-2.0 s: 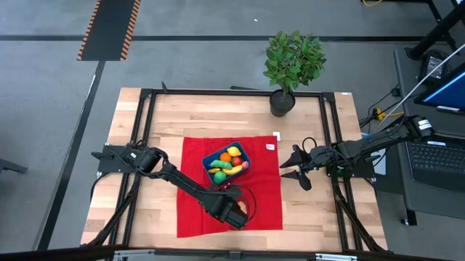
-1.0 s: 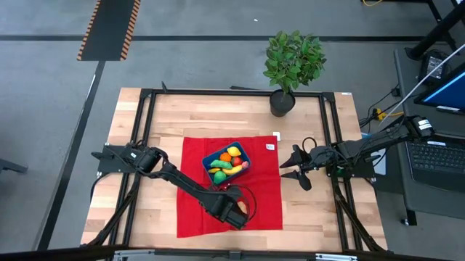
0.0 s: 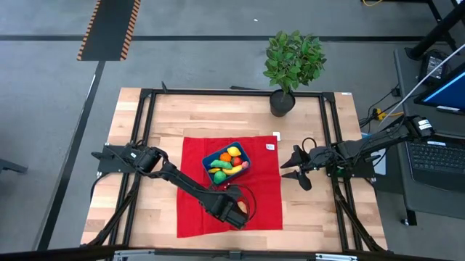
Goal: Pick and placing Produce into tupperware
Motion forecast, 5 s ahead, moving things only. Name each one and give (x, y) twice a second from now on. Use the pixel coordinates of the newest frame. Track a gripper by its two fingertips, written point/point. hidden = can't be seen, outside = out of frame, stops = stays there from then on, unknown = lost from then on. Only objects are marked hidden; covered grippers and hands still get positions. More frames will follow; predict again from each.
robot's left gripper: (228, 199)/(231, 202) (227, 198)/(231, 203) (227, 200)/(230, 203) (228, 200)/(229, 202) (226, 203)/(227, 205) (220, 202)/(223, 208) (226, 201)/(227, 209) (233, 195)/(233, 204) stops

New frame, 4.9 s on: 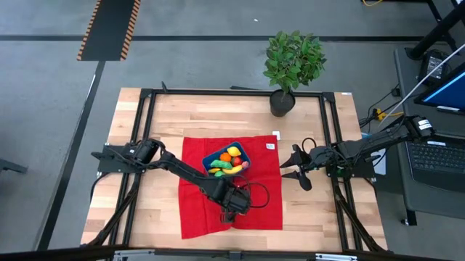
small black toy fruit: (240, 212) hidden hidden hidden hidden hidden hidden hidden (217, 189) (221, 171) (228, 158)
robot's left gripper: (232, 197)/(232, 203) (231, 200)/(231, 205) (230, 200)/(230, 206) (230, 201)/(230, 205) (230, 201)/(230, 205) (232, 195)/(232, 199) (229, 198)/(229, 202) (223, 201)/(223, 205) (218, 193)/(217, 197) (224, 169)/(224, 173) (232, 154)/(232, 157)
robot's right gripper: (282, 176)/(280, 168) (282, 176)/(280, 168) (281, 176)/(280, 168) (281, 176)/(280, 168) (281, 176)/(280, 168) (281, 176)/(280, 168) (281, 176)/(280, 168) (281, 176)/(279, 168) (279, 175)/(278, 167) (278, 171)/(277, 163) (277, 168)/(276, 159)

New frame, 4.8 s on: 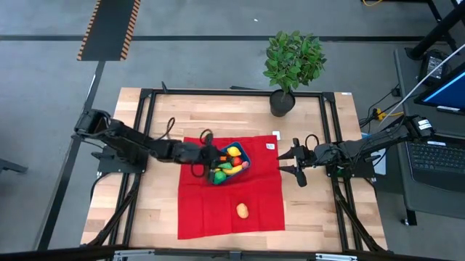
robot's left gripper: (230, 158)/(230, 161) (234, 153)/(234, 157) (233, 156)/(233, 160) (233, 154)/(233, 160) (237, 163)/(236, 169) (229, 175)/(229, 180) (216, 173)/(217, 177) (199, 183)/(199, 184) (191, 188)/(191, 188) (185, 197)/(184, 198) (184, 197)/(183, 201)
robot's right gripper: (277, 168)/(276, 159) (277, 168)/(276, 159) (277, 168)/(276, 159) (277, 168)/(276, 159) (277, 168)/(276, 159) (276, 166)/(276, 157) (275, 168)/(274, 154) (256, 182)/(259, 167) (244, 199)/(250, 185) (241, 211)/(251, 199) (238, 213)/(248, 202)

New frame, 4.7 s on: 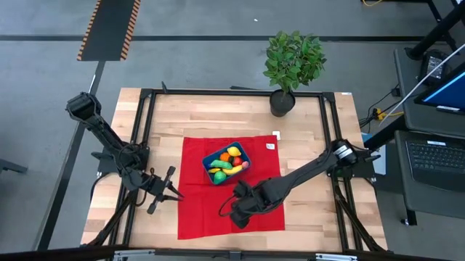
robot's right gripper: (241, 211)/(251, 200) (235, 215)/(245, 203) (236, 214)/(247, 204) (236, 215)/(248, 206) (236, 216)/(247, 206) (239, 213)/(247, 206) (240, 214)/(248, 207) (240, 213)/(246, 207) (240, 215)/(246, 209) (236, 212)/(241, 206) (229, 202)/(232, 194)

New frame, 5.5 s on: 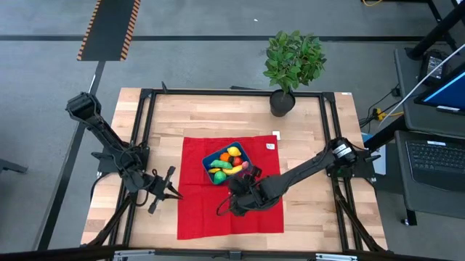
tan toy potato: (235, 196) (230, 194) (238, 188) (251, 182) (250, 173) (241, 152) (237, 155) (234, 159) (234, 161) (235, 164) (236, 166)
robot's right gripper: (235, 189)/(239, 181) (225, 198)/(228, 190) (234, 194)/(235, 186) (248, 191)/(247, 182) (245, 177)/(246, 168) (236, 156)/(240, 148) (235, 160)/(237, 153) (236, 164)/(239, 157) (234, 166)/(237, 157) (231, 165)/(234, 154) (232, 177)/(233, 165)

